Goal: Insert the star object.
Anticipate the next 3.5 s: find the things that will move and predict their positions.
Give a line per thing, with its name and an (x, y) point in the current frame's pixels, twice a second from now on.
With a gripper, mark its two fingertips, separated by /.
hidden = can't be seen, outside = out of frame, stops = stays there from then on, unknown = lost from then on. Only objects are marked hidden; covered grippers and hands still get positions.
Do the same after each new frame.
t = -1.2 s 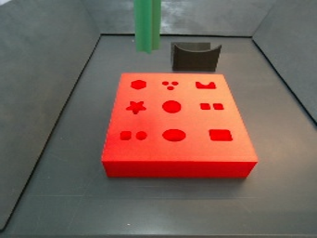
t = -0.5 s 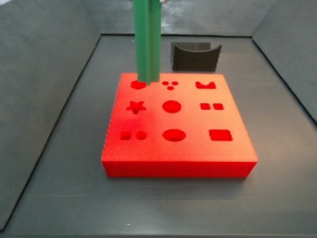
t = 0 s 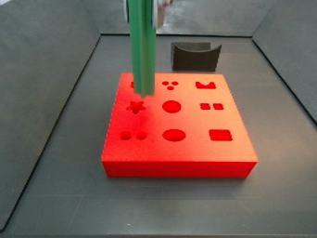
green star-shaped peg: (143, 47) (138, 54) (136, 62) (136, 67) (134, 67) (134, 68) (134, 73) (134, 90)
robot gripper: (128, 22)/(155, 27) (124, 32)/(150, 37) (122, 42)/(148, 47) (122, 48)/(149, 52) (120, 48)/(146, 53) (120, 49)/(146, 54) (121, 54)/(147, 59) (123, 74)/(146, 78)

